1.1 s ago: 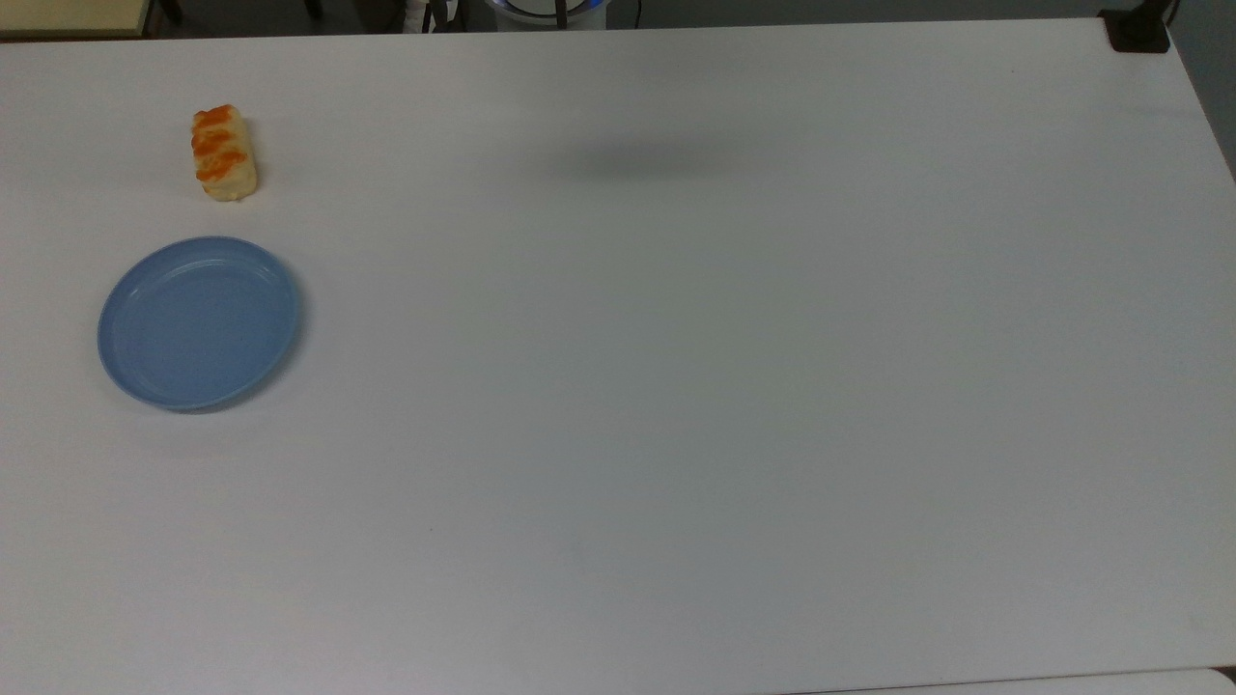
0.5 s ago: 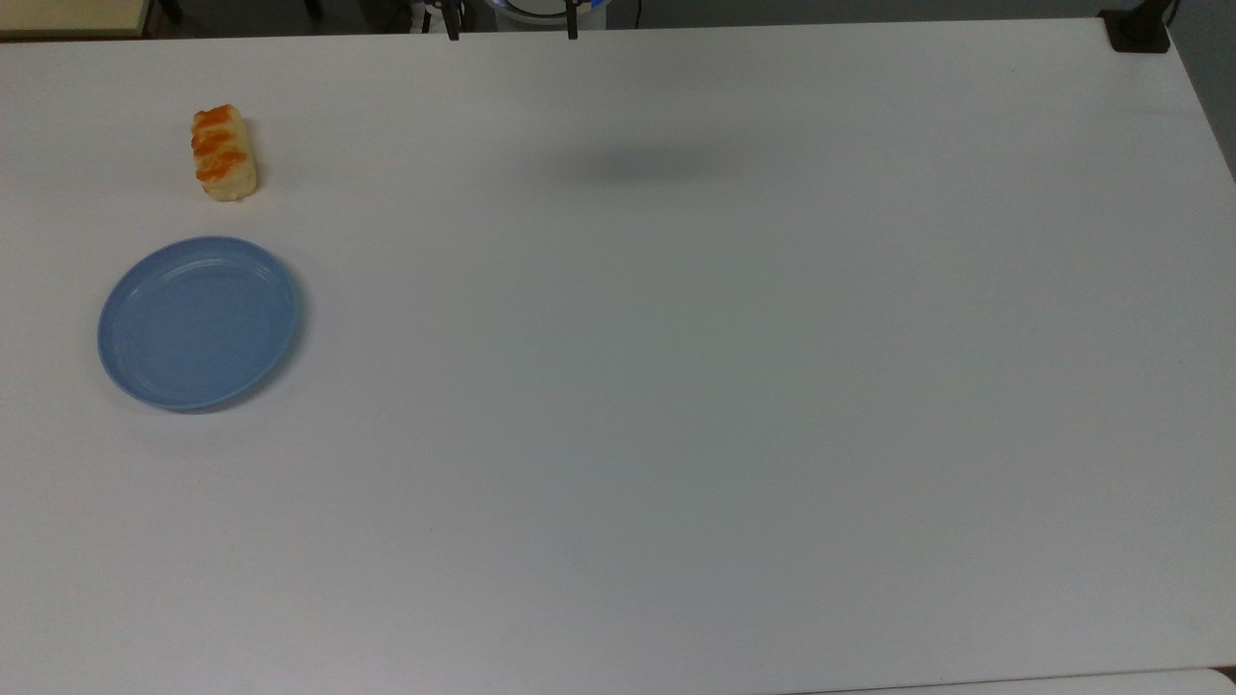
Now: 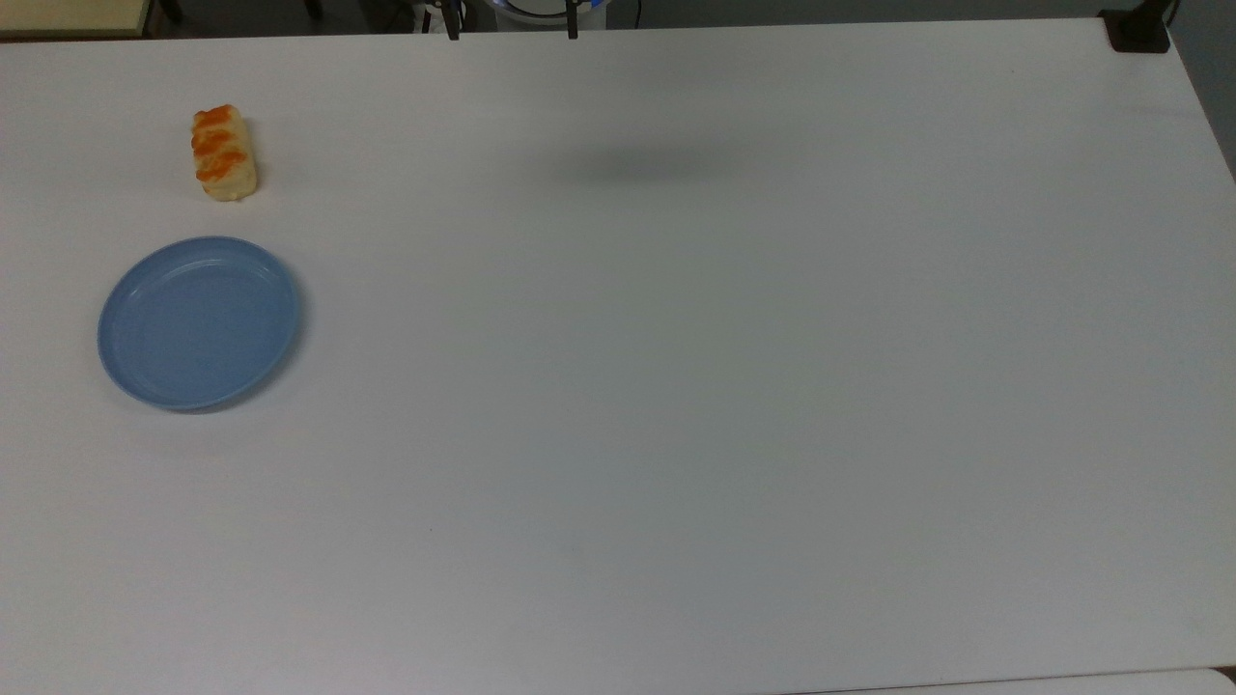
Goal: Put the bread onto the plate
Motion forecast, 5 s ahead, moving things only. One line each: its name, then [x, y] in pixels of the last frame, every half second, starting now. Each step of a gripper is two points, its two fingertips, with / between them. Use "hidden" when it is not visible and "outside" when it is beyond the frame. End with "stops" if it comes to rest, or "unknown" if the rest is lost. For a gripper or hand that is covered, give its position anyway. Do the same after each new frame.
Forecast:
toasted bread roll: [224, 152] [224, 152] [224, 152] [224, 152] [225, 153] [221, 155] [199, 176] [202, 246] [218, 317] stops
gripper: [458, 40]/[566, 41] [330, 50]/[431, 37] [241, 130]/[332, 121] [188, 131]/[272, 117] [204, 161]/[269, 149] [218, 157]/[238, 154] [183, 169]/[196, 168] [192, 251]/[206, 252] [207, 317]/[223, 320] [163, 302]/[243, 322] [238, 92]/[338, 106]

